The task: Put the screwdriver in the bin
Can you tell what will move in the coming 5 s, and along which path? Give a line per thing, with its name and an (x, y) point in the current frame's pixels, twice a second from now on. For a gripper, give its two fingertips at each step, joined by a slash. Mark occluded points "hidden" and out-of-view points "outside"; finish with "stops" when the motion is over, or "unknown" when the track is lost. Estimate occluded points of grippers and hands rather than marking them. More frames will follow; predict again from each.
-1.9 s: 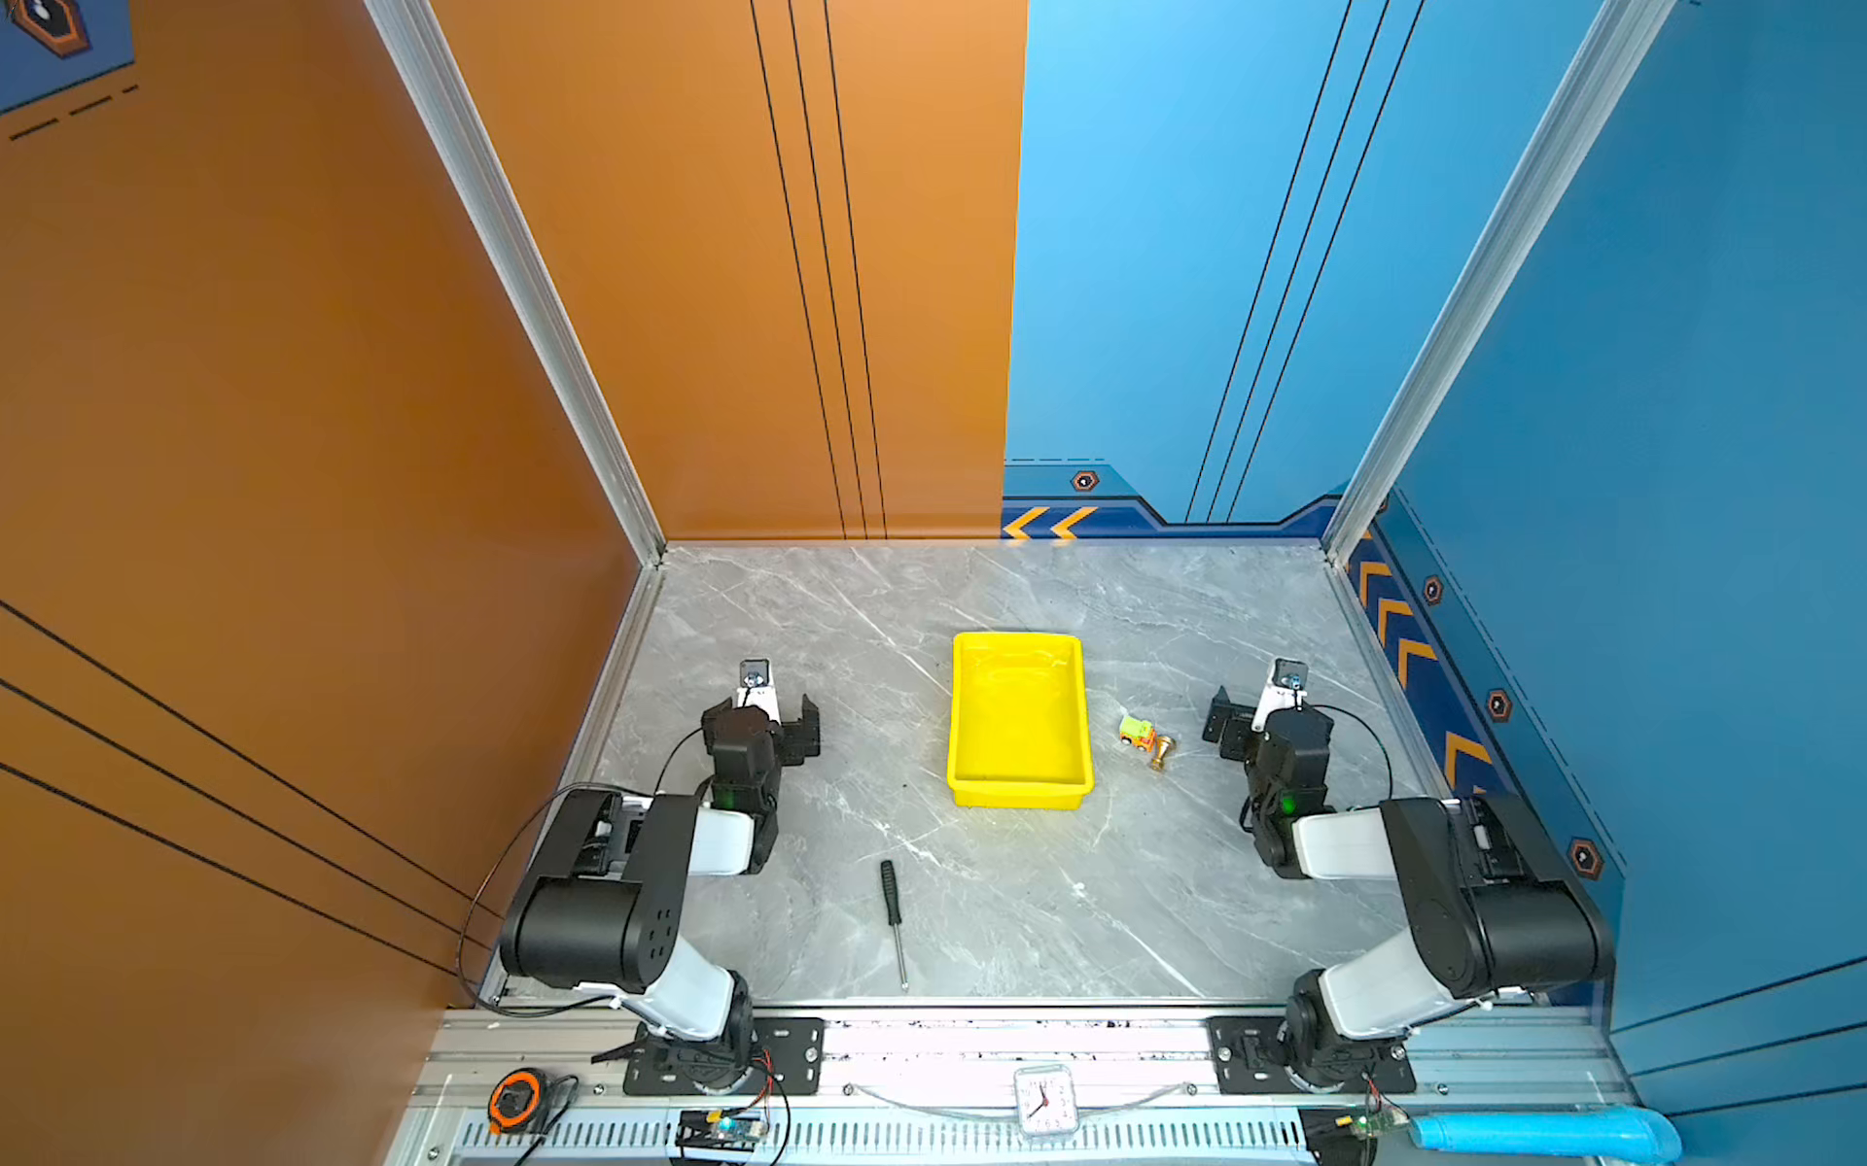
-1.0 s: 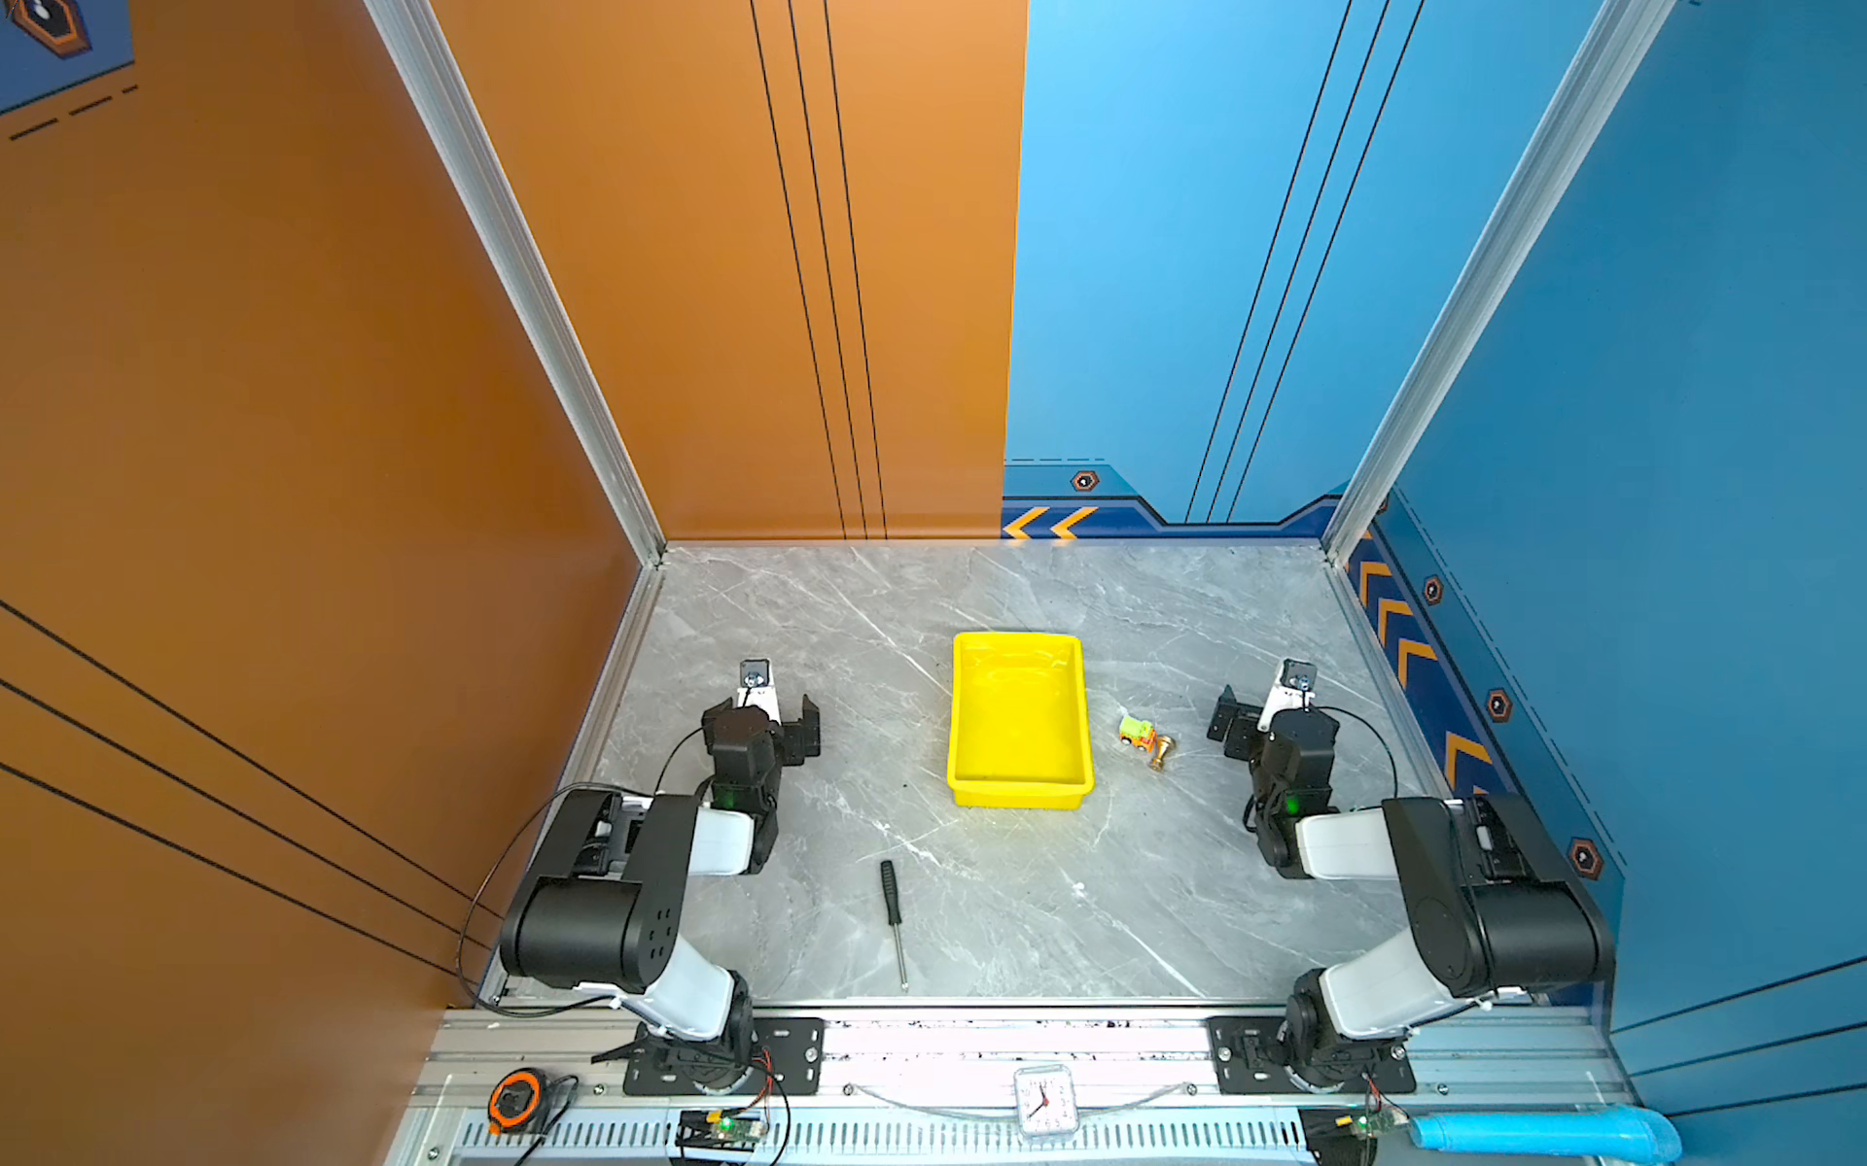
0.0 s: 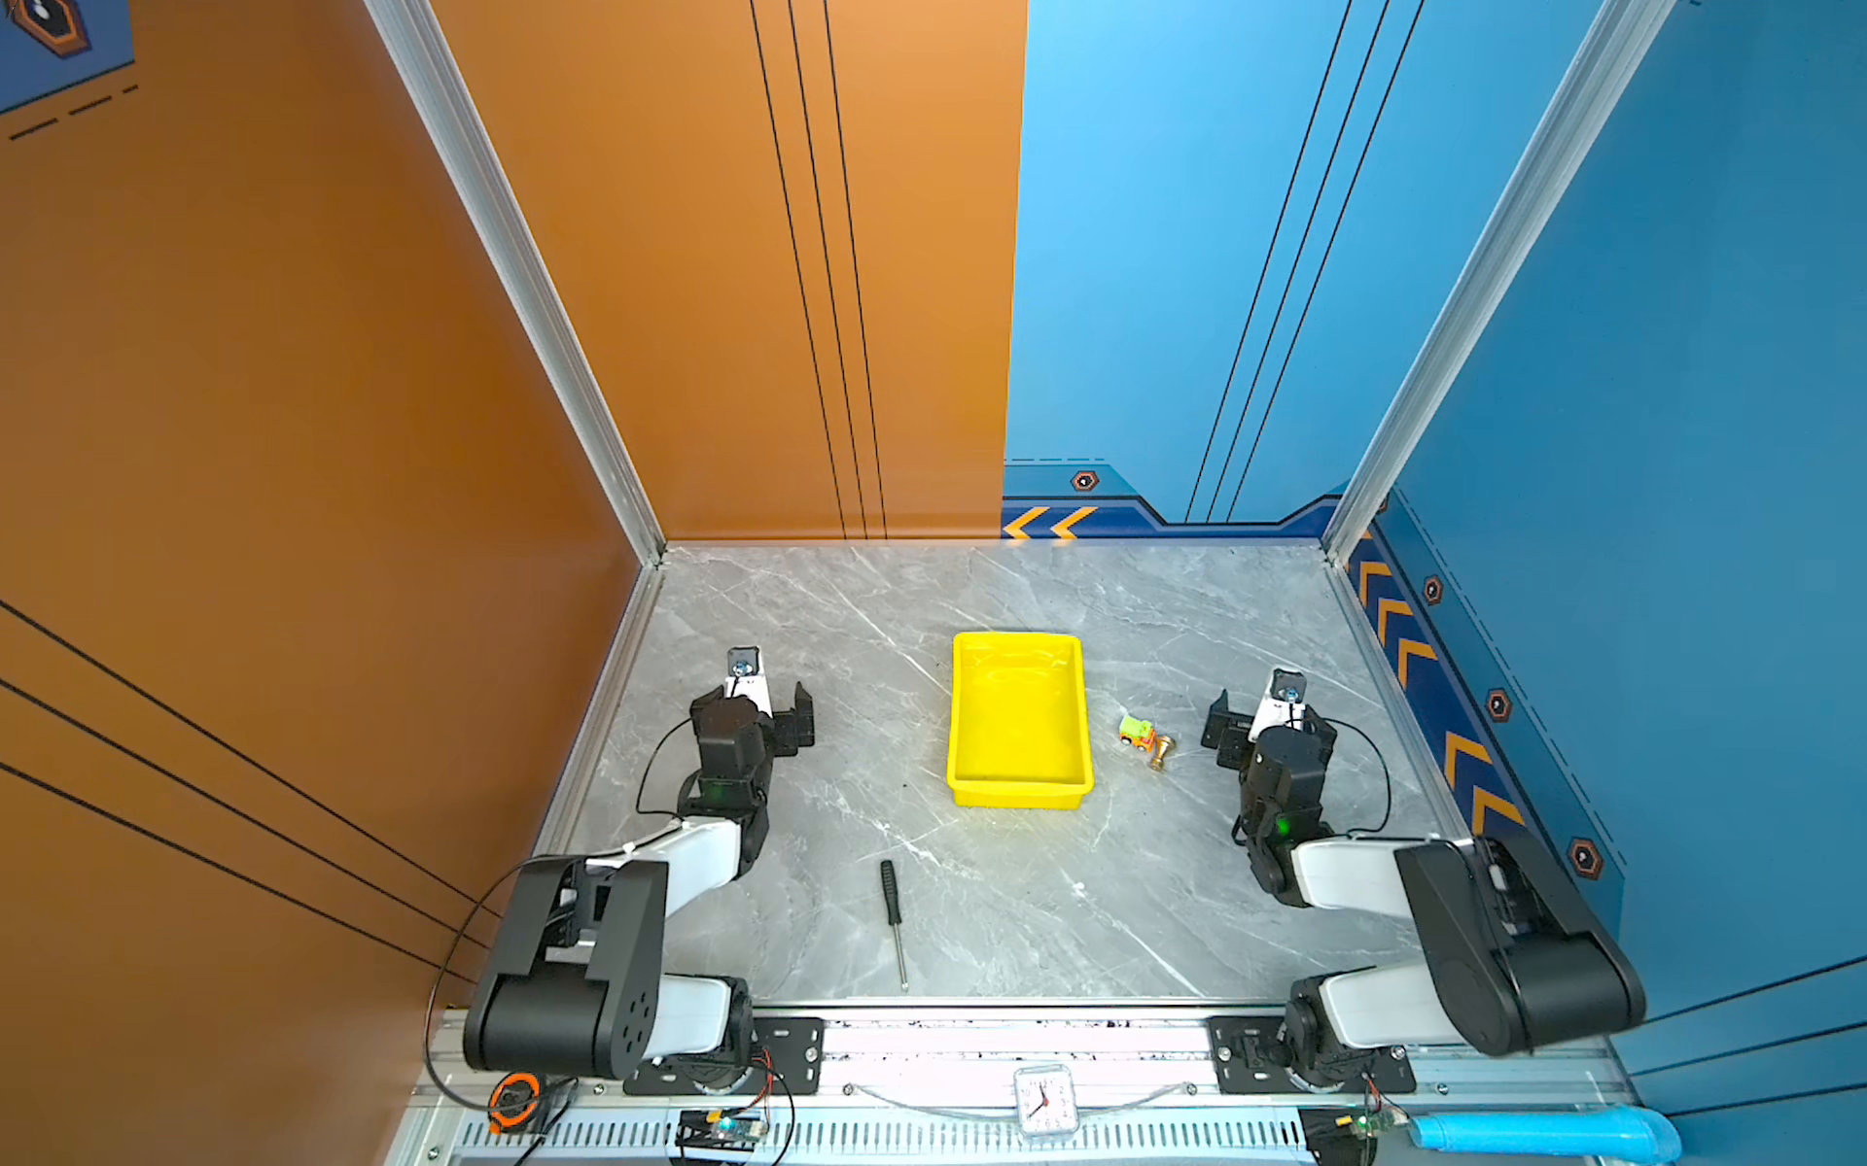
black-handled screwdriver: (893, 918) (893, 918) (893, 918) (893, 918) (893, 918) (893, 918) (893, 918) (893, 918) (893, 918) (898, 861) (917, 795)
robot's left gripper: (725, 691)/(798, 688) (702, 694)/(777, 675) (732, 746)/(808, 728) (796, 819)/(875, 807) (825, 863)/(901, 847) (842, 877)/(912, 862) (861, 888)/(910, 878) (877, 889)/(902, 884) (885, 886)/(898, 883) (886, 844)/(898, 842) (905, 727)/(917, 725)
robot's right gripper: (1227, 694)/(1304, 709) (1268, 656)/(1353, 689) (1227, 705)/(1315, 730) (1144, 744)/(1229, 747) (1050, 804)/(1119, 766) (997, 907)/(1041, 831) (994, 907)/(1041, 835) (1003, 901)/(1051, 831) (1010, 888)/(1061, 821) (1020, 858)/(1075, 799) (1032, 790)/(1092, 742)

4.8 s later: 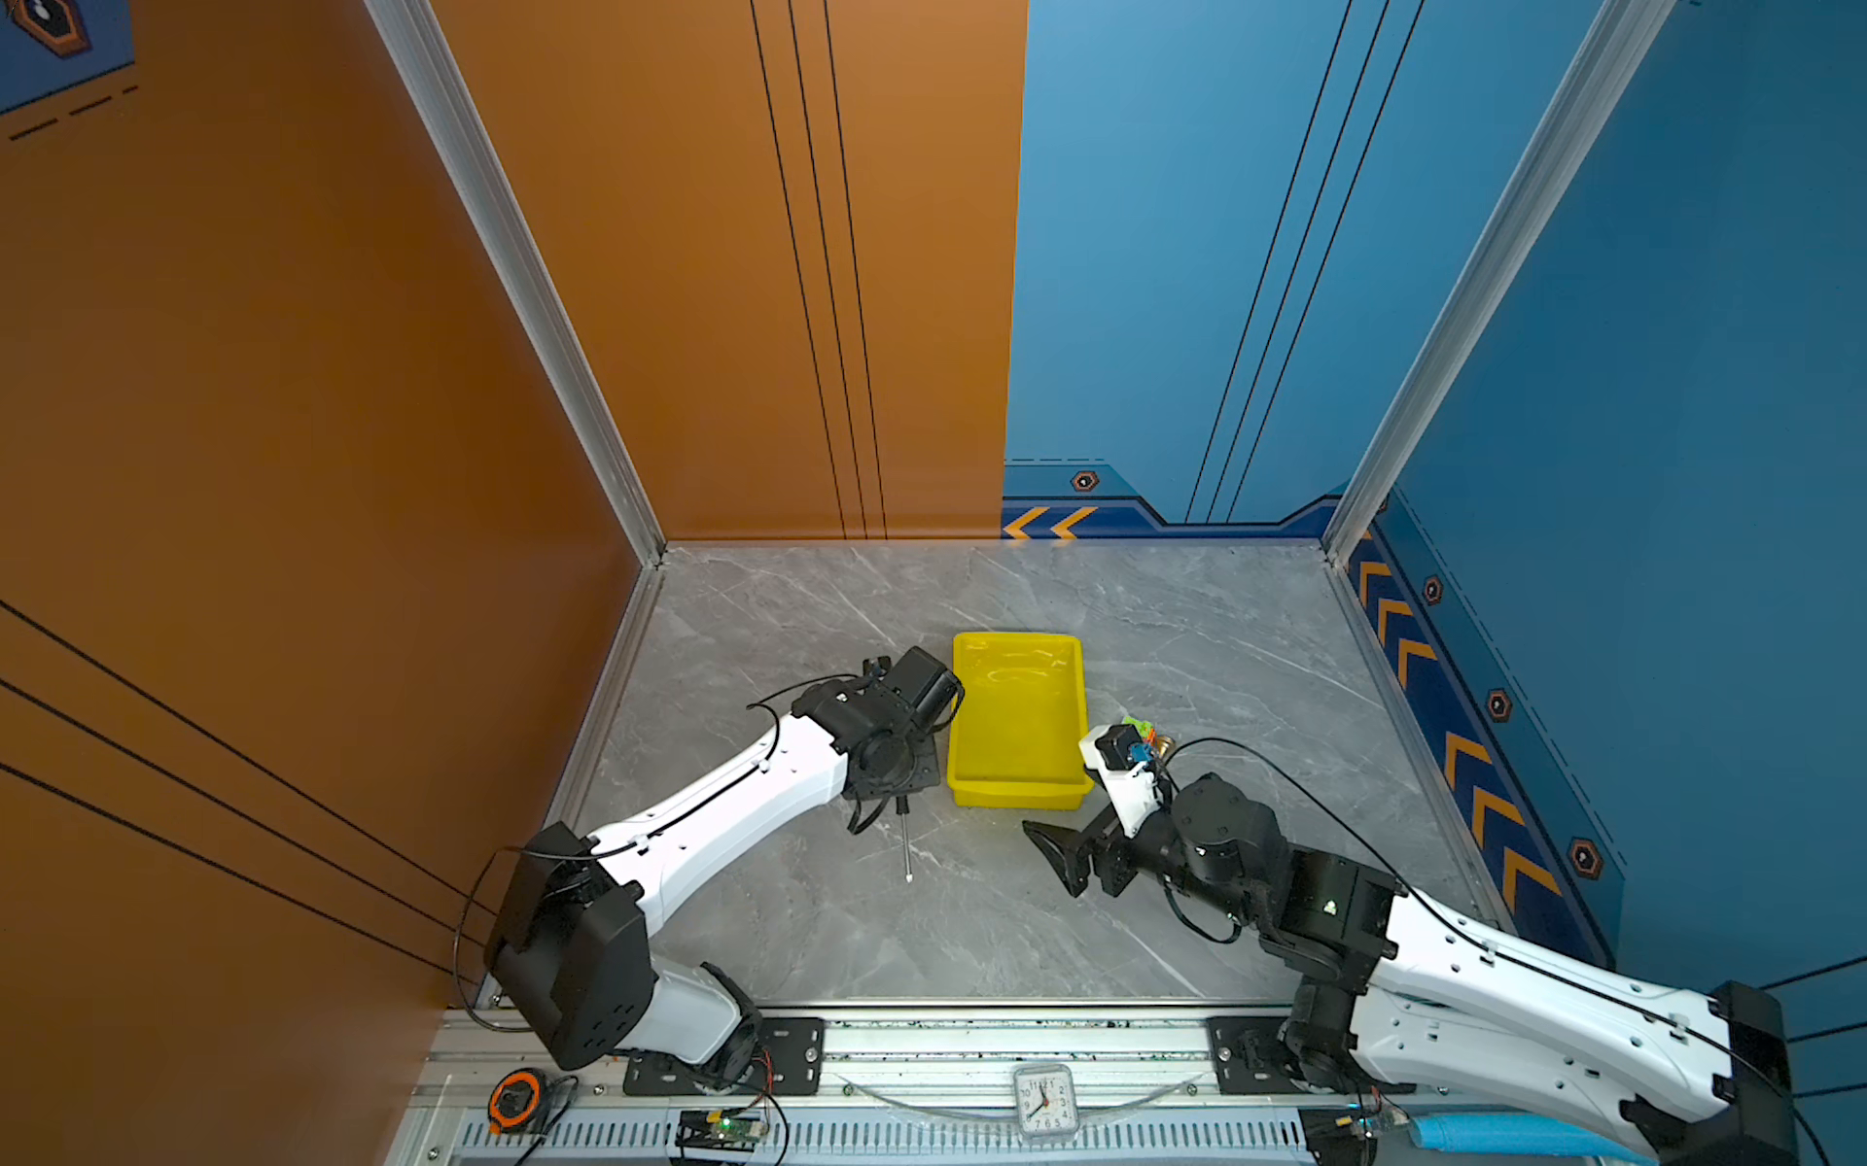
black-handled screwdriver: (901, 816) (939, 764) (978, 711) (1002, 684) (1006, 698) (1011, 711) stops
robot's left gripper: (894, 773)/(907, 771) (940, 677)/(952, 676) (991, 642)/(1002, 641) (997, 652)/(1008, 650) (1004, 671)/(1015, 670) (1008, 688)/(1018, 687) stops
robot's right gripper: (1026, 825)/(1084, 771) (1035, 754)/(1098, 712) (1057, 715)/(1126, 687) (1073, 702)/(1144, 679) (1085, 710)/(1157, 692) (1089, 721)/(1161, 705) (1092, 724)/(1164, 710) (1098, 722)/(1171, 711) (1103, 724)/(1176, 715) (1112, 721)/(1186, 715) (1116, 715)/(1189, 710)

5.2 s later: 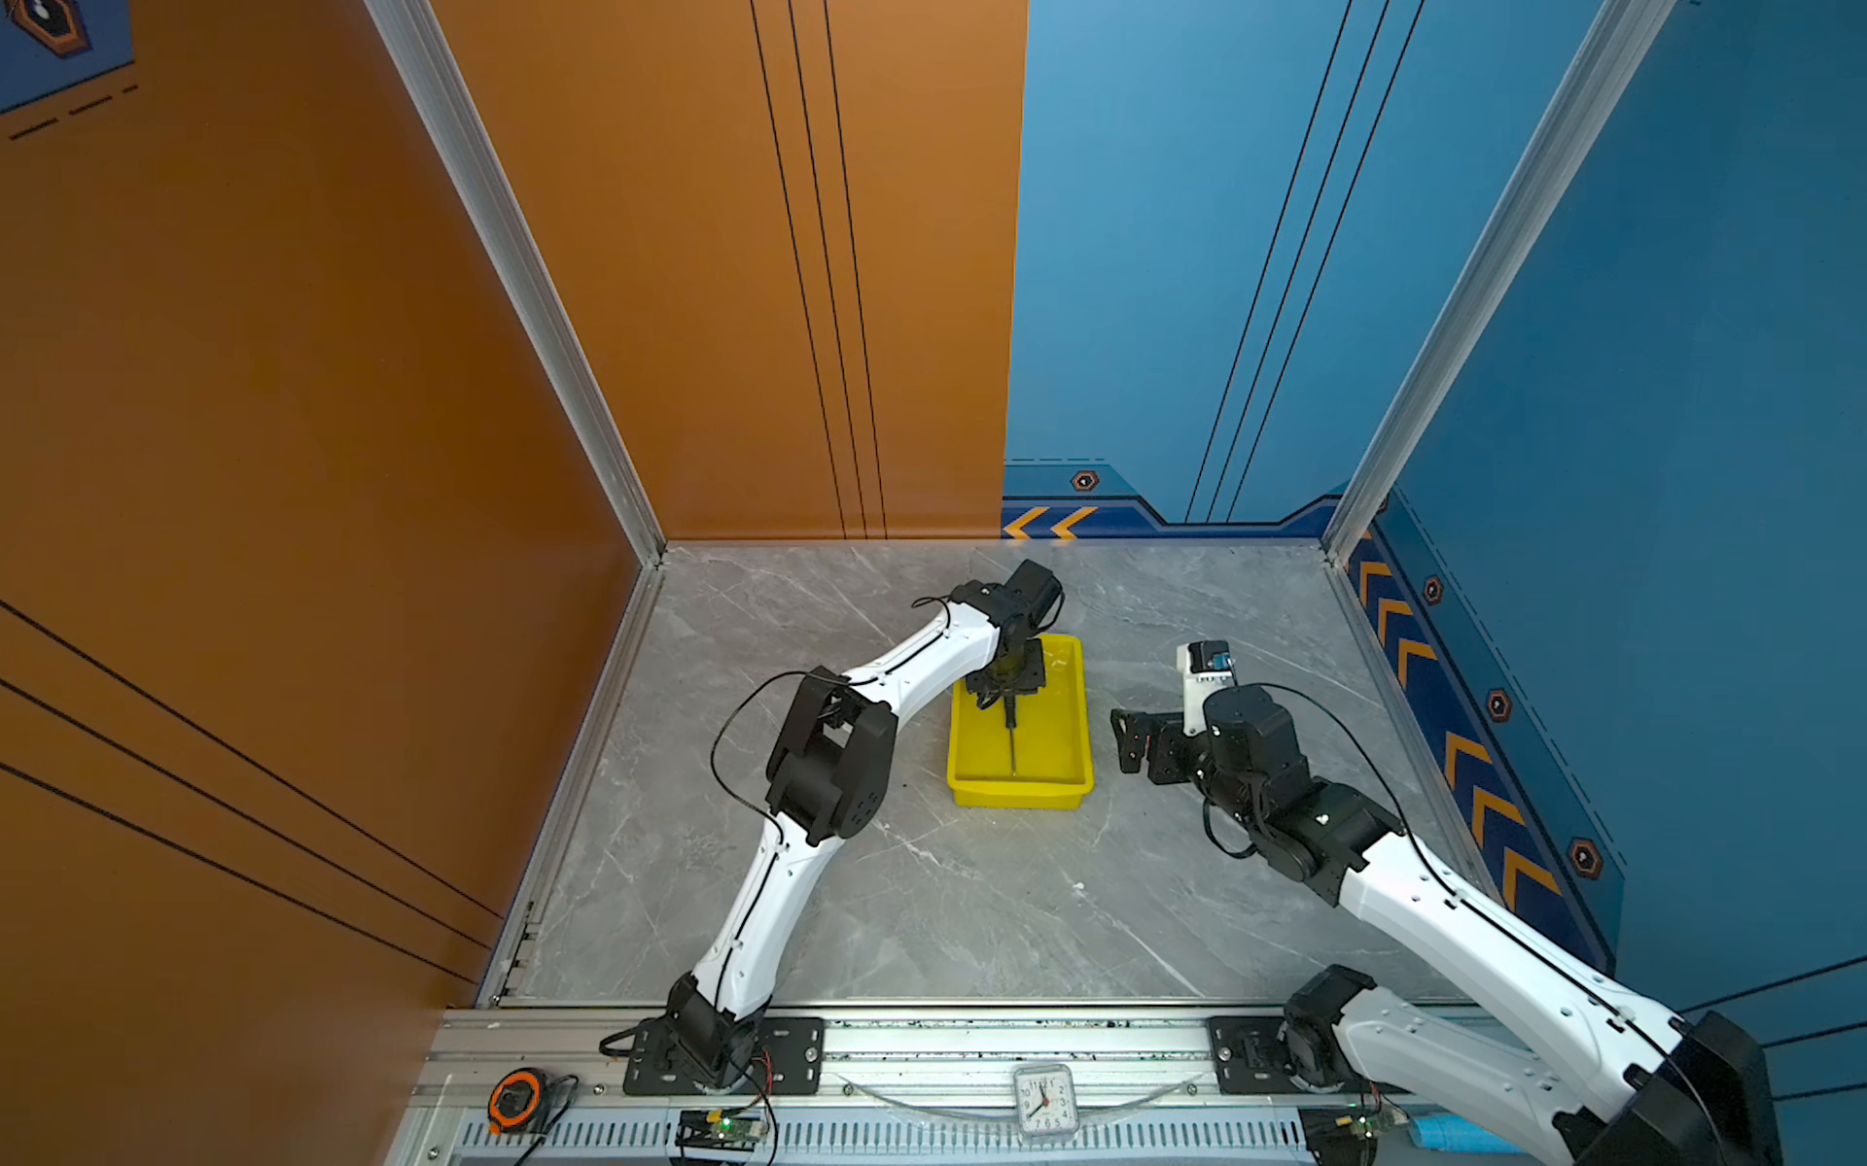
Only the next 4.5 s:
robot's left gripper: (1000, 688)/(1024, 686) (988, 675)/(1029, 672) (931, 684)/(994, 681) (845, 690)/(920, 684) (750, 735)/(826, 724) (675, 767)/(751, 744) (695, 758)/(770, 747) (708, 719)/(780, 708) (718, 714)/(788, 705) (721, 707)/(791, 700)
robot's right gripper: (1113, 716)/(1186, 711) (1110, 716)/(1183, 708) (1111, 718)/(1185, 710) (1131, 704)/(1209, 705) (1200, 708)/(1278, 731) (1220, 711)/(1296, 734) (1221, 709)/(1298, 723) (1230, 690)/(1305, 704) stops

